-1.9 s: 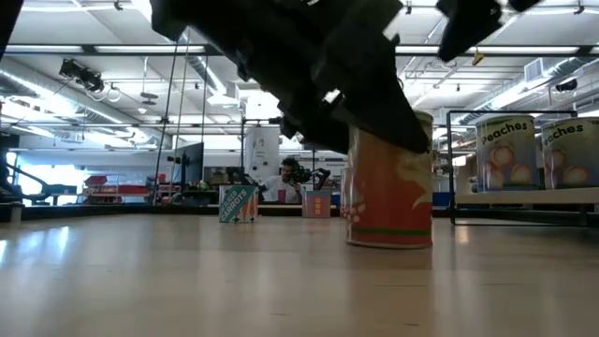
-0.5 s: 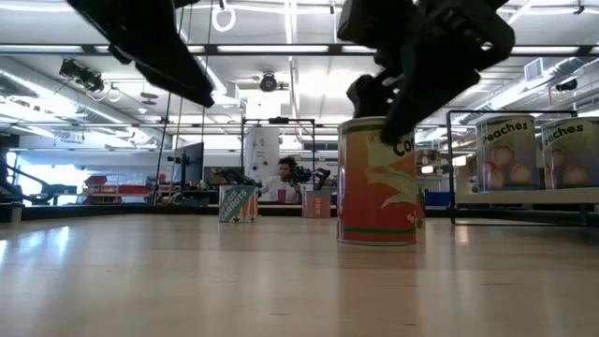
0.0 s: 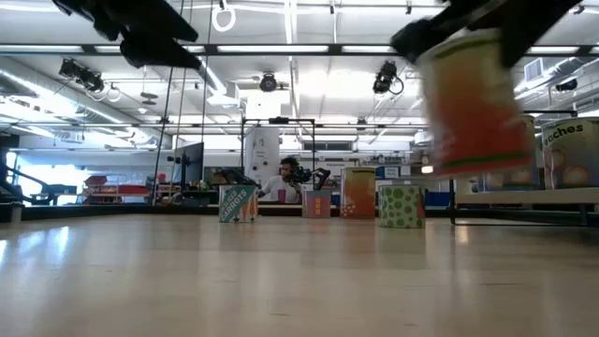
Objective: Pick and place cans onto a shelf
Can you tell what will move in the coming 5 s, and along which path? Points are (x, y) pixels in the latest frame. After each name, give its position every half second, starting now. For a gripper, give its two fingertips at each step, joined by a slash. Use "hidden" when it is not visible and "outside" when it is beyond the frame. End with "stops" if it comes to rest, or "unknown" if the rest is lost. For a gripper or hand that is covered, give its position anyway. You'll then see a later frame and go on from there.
orange corn can: (473, 103) (589, 103) (594, 129) (585, 136) stops
orange corn can: (358, 193) (358, 193) (358, 193) (358, 193) (358, 193) (358, 193) (358, 193) (358, 193) (358, 193) (356, 193) (356, 104)
robot's left gripper: (199, 65)/(196, 40) (197, 54)/(195, 24) (194, 44)/(189, 1) (197, 21)/outside (200, 24)/outside (202, 27)/outside (200, 28)/(207, 5) (200, 26)/(206, 2) (200, 25)/(206, 1) (201, 24)/(205, 5) (203, 20)/outside
robot's right gripper: (502, 65)/(431, 97) outside/(539, 91) outside/(550, 114) outside/(535, 126) outside/(540, 124) outside/(506, 59) (375, 53)/(368, 61) (337, 129)/(354, 133) (341, 170)/(365, 171) (340, 181)/(363, 183) (344, 101)/(352, 109)

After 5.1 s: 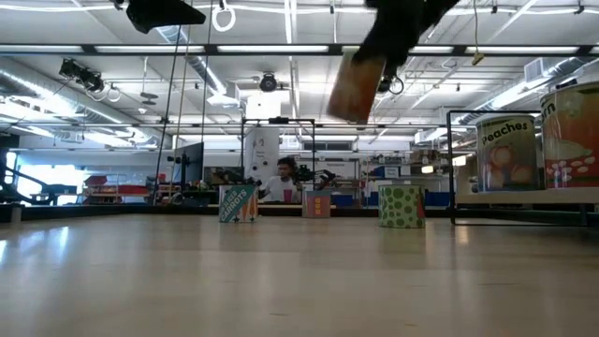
orange corn can: (357, 86) (514, 17) hidden hidden hidden hidden hidden hidden hidden hidden hidden
robot's left gripper: (203, 19)/outside (202, 18)/outside (207, 1)/outside outside outside outside outside outside stops
robot's right gripper: (353, 63)/(355, 77) outside/(477, 4) outside outside outside outside outside outside outside outside outside

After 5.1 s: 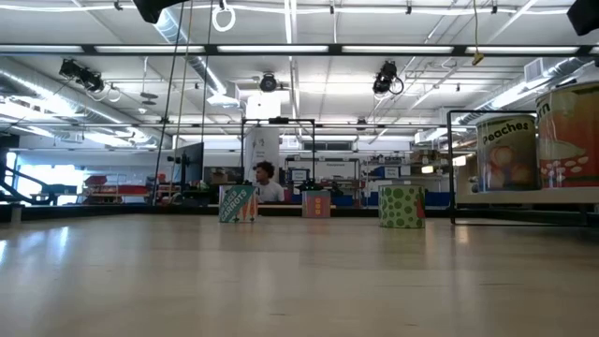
green dotted peas can: (402, 206) (402, 206) (402, 206) (402, 206) (402, 206) (400, 206) (410, 152) hidden hidden hidden hidden
robot's right gripper: outside outside (439, 30)/(430, 37) (399, 139)/(378, 146) (403, 182)/(384, 187) (403, 201)/(386, 206) (402, 172)/(388, 178) (563, 5)/(504, 56) outside outside outside

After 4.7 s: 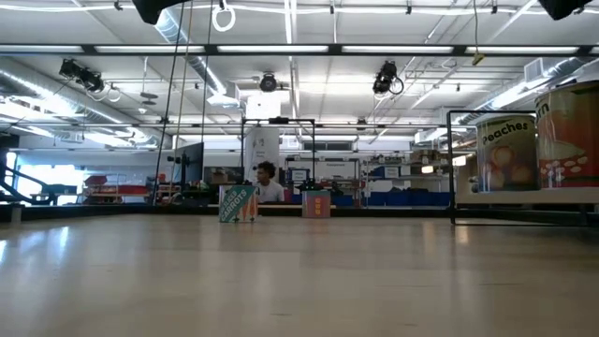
teal and white carrots can: (239, 203) (239, 203) (239, 203) (239, 203) (239, 203) (239, 203) (239, 203) (239, 203) (272, 204) (295, 205) (299, 205)
robot's left gripper: outside outside outside outside outside (198, 13)/outside (212, 127)/(221, 122) (201, 176)/(208, 177) (234, 194)/(235, 193) (247, 155)/(247, 155) (241, 68)/(241, 67)
robot's right gripper: outside outside outside outside outside outside outside/(405, 3) (365, 11)/(373, 38) (370, 5)/(373, 36) outside/(343, 20) outside

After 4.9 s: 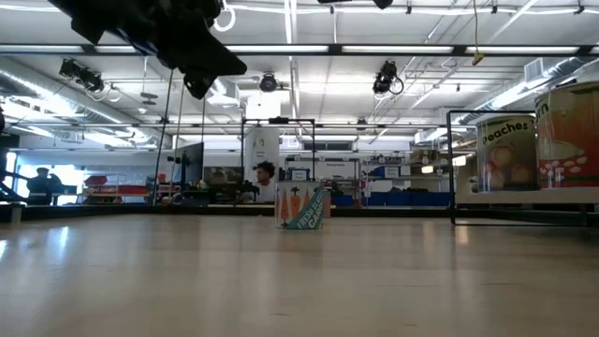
teal and white carrots can: (299, 205) (299, 205) (299, 205) (299, 205) (299, 205) (299, 205) (299, 205) (299, 205) (298, 198) (348, 103) hidden
robot's left gripper: (241, 70)/(241, 69) (241, 70)/(241, 69) (242, 69)/(241, 69) (242, 69)/(241, 68) (242, 69)/(241, 68) (242, 69)/(241, 68) (242, 68)/(242, 67) (244, 64)/(244, 63) (246, 61)/(245, 60) (246, 58)/(246, 57) (248, 0)/outside
robot's right gripper: outside/(319, 2) outside outside/(307, 6) outside/(304, 24) outside/(306, 27) (311, 70)/(326, 93) (301, 125)/(307, 141) (288, 184)/(288, 190) (284, 196)/(285, 198) (319, 106)/(313, 118) outside

